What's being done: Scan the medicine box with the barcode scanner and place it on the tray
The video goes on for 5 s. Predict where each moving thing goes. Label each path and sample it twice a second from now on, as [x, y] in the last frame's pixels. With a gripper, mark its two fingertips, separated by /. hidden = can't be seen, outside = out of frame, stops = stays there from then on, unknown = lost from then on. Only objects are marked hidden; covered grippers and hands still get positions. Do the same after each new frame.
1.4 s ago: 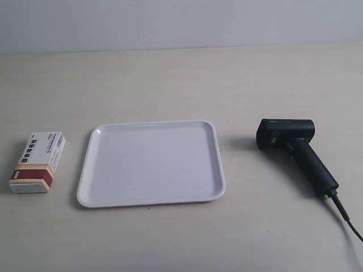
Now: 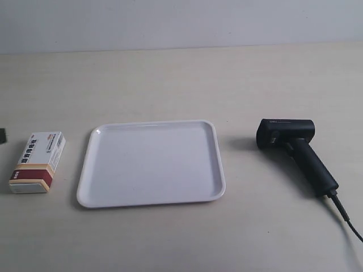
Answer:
white and red medicine box: [37, 162] [61, 156] [85, 150] [109, 144] [108, 147] [109, 151] [125, 150] [135, 148] [142, 147] [134, 150] [130, 152]
black barcode scanner: [298, 151] [298, 151] [298, 151] [298, 151] [292, 150] [308, 133] [285, 130] [288, 132] [290, 138] [284, 145] [279, 145]
robot's left gripper: outside [15, 152]/[64, 161] [51, 143]/[74, 155] [112, 132]/[121, 157] [112, 134]/[120, 160] [115, 138]/[120, 168] [133, 137]/[136, 166] [152, 130]/[156, 159] [149, 136]/[155, 161] [132, 139]/[147, 164] [123, 89]/[147, 128]
robot's right gripper: outside [360, 89]/[361, 89] [283, 132]/[325, 128] [264, 147]/[307, 139] [271, 152]/[299, 144] [285, 134]/[315, 124] [262, 130]/[289, 111] [265, 136]/[291, 117] [266, 137]/[293, 121] [256, 148]/[282, 140] [263, 98]/[315, 93]

